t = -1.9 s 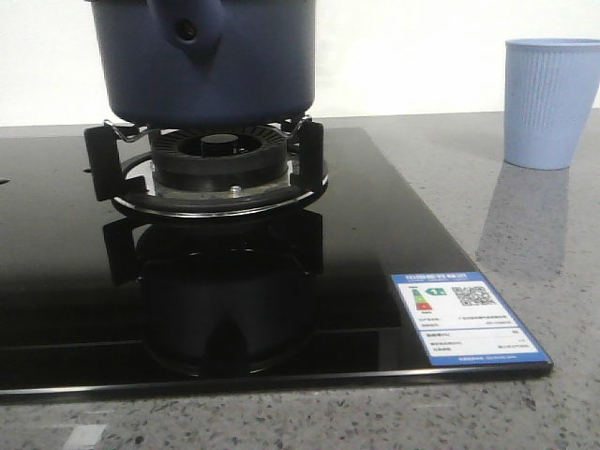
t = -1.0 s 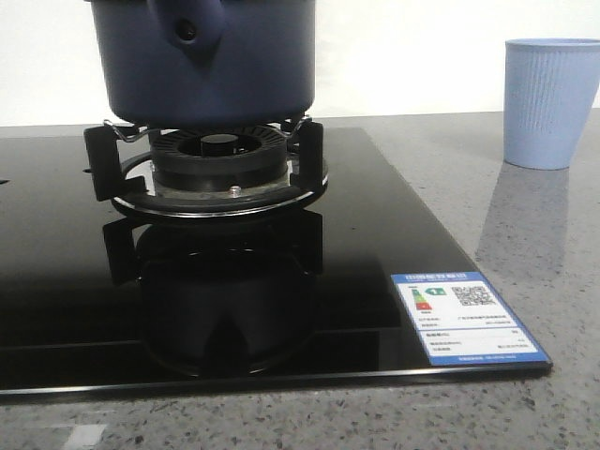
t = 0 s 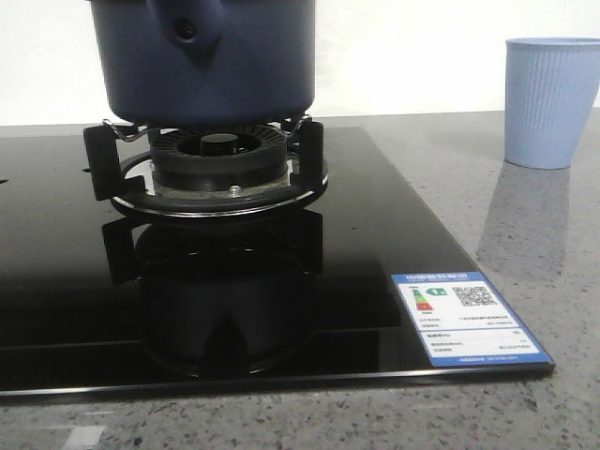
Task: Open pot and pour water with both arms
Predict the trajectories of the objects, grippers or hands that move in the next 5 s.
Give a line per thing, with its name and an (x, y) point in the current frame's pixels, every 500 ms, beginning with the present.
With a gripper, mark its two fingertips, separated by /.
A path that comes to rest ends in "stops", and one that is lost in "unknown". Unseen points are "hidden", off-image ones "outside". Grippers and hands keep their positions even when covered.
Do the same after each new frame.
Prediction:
light blue ribbed cup: (549, 101) (549, 101) (549, 101) (549, 101) (549, 101) (549, 101) (549, 101) (549, 101) (549, 101) (543, 98) (529, 93)
right gripper: outside outside outside outside outside outside outside outside outside (504, 108)/(572, 100) (486, 105)/(555, 99)

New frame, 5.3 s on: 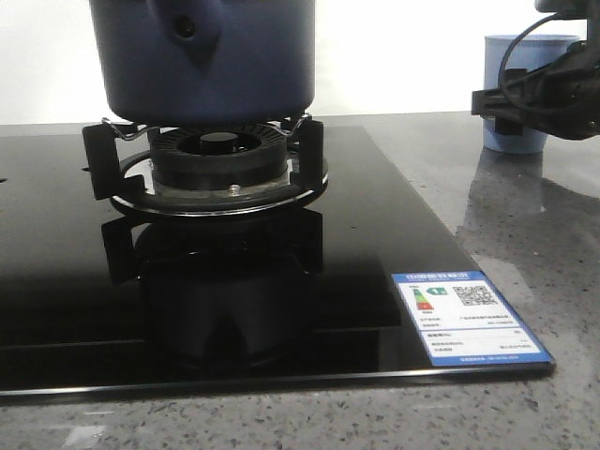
light blue ribbed cup: (524, 92) (524, 6) (477, 0) hidden hidden hidden hidden hidden hidden hidden hidden
right gripper: (481, 103)/(549, 98) (482, 13)/(550, 9) outside outside outside outside outside outside outside outside outside

